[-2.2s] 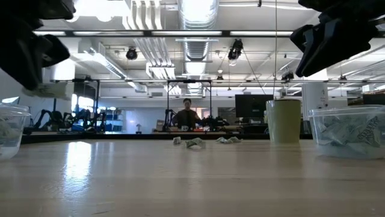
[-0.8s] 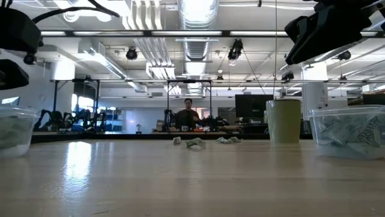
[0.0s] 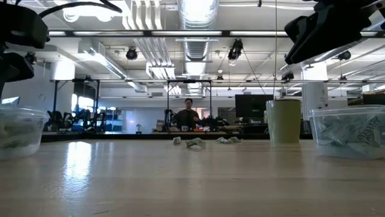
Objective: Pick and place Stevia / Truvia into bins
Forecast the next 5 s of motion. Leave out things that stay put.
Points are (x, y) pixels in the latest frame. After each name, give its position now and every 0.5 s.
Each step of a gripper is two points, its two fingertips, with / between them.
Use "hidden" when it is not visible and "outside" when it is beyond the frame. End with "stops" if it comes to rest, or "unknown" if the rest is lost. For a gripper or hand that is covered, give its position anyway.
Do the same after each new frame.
crumpled sweetener packet: (195, 143) (195, 143) (195, 143) (195, 143) (195, 143) (196, 143) (199, 133) (216, 104) (266, 77) (320, 84) (344, 110)
robot's left gripper: outside (29, 71)/(14, 63) (96, 33)/(95, 35) (94, 42)/(92, 44) (93, 44)/(91, 46) (94, 44)/(91, 46) (94, 43)/(92, 45) (94, 43)/(92, 44) stops
robot's right gripper: (292, 62)/(288, 63) (289, 57)/(285, 58) (240, 61)/(238, 62) (197, 105)/(196, 104) (198, 138)/(197, 135) (204, 144)/(203, 142) (205, 142)/(205, 142) (222, 104)/(222, 104) (278, 76)/(278, 76) (341, 87)/(341, 87) (352, 113)/(352, 113)

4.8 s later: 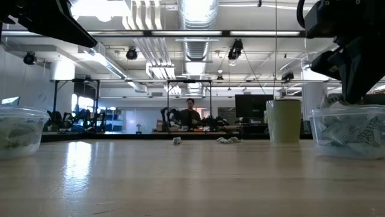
crumpled sweetener packet: (340, 102) (349, 122) (351, 129) (350, 128) stops
robot's left gripper: (95, 41)/(93, 42) (96, 41)/(94, 42) (96, 41)/(94, 41) (98, 41)/(96, 41) (136, 56)/(135, 58) (160, 95)/(159, 97) (178, 120)/(176, 124) (175, 133)/(172, 137) (175, 134)/(172, 138) (175, 141)/(171, 145) (176, 139)/(174, 142)
robot's right gripper: (350, 102)/(350, 102) (356, 132)/(356, 132) (356, 121)/(350, 122) (347, 94)/(337, 98) (314, 71)/(308, 73) (314, 72)/(309, 73) (315, 74)/(309, 75) (315, 75)/(310, 76) (312, 73)/(307, 74) stops

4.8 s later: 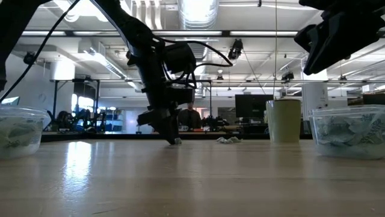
small white sweetener packet: (177, 140) (179, 140) (175, 122) (148, 78) (96, 81) (44, 85) (9, 102) (12, 121) stops
robot's left gripper: (175, 139)/(172, 144) (174, 141)/(174, 141) (172, 123)/(172, 123) (146, 79)/(146, 79) (94, 60)/(94, 60) (39, 53)/(39, 53) (7, 99)/(6, 99) (19, 103)/(11, 102) (32, 86)/(20, 85) (97, 56)/(96, 60) (96, 62)/(96, 68)
robot's right gripper: (311, 73)/(307, 74) (312, 74)/(308, 75) (311, 74)/(307, 74) (310, 73)/(307, 74) (305, 72)/(302, 73) (304, 72)/(300, 73) (303, 71)/(299, 72) (300, 68)/(296, 69) (290, 64)/(287, 65) (257, 55)/(256, 56) (231, 64)/(233, 66)

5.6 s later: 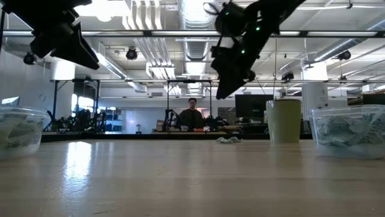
crumpled sweetener packet: (224, 140) (224, 140) (224, 140) (224, 140) (224, 140) (224, 140) (220, 137) (205, 122) (217, 81) (280, 51) (330, 74)
robot's right gripper: (217, 98)/(221, 98) (210, 116)/(213, 114) (214, 122)/(220, 122) (222, 135)/(229, 133) (219, 139)/(226, 137) (220, 143)/(225, 142) (221, 142)/(221, 141) (202, 125)/(203, 125) (216, 83)/(216, 84) (277, 54)/(276, 55) (326, 75)/(325, 76)

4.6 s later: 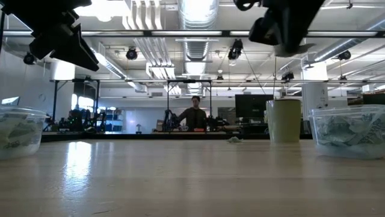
crumpled sweetener packet: (293, 49) (339, 80) (351, 101) (351, 107) (352, 114) (352, 119) stops
robot's right gripper: (291, 53)/(290, 55) (336, 84)/(334, 84) (346, 105)/(344, 105) (347, 105)/(341, 105) (327, 80)/(317, 82) (241, 67)/(237, 66) (222, 83)/(220, 82) (224, 108)/(221, 105) (229, 126)/(227, 124) (232, 138)/(230, 136) (235, 143)/(234, 140)

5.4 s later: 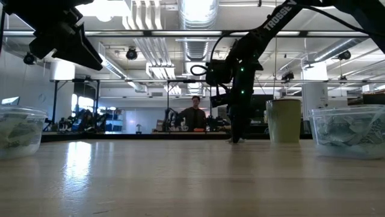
crumpled sweetener packet: (236, 140) (237, 137) (234, 118) (237, 74) (267, 48) (311, 52) (350, 89) (355, 105) (356, 114) stops
robot's left gripper: (101, 60)/(101, 65) (101, 60)/(101, 65) (101, 60)/(101, 65) (102, 59)/(102, 65) (102, 59)/(102, 64) (103, 59)/(103, 64) (103, 59)/(103, 64) (103, 59)/(103, 64) (103, 59)/(103, 64) (105, 58)/(105, 63) (132, 32)/(133, 35)
robot's right gripper: (235, 143)/(234, 141) (235, 143)/(235, 142) (233, 126)/(233, 126) (228, 72)/(228, 73) (267, 38)/(266, 40) (308, 44)/(306, 46) (351, 96)/(349, 97) (349, 111)/(346, 112) (358, 106)/(348, 109) (300, 39)/(292, 46) outside

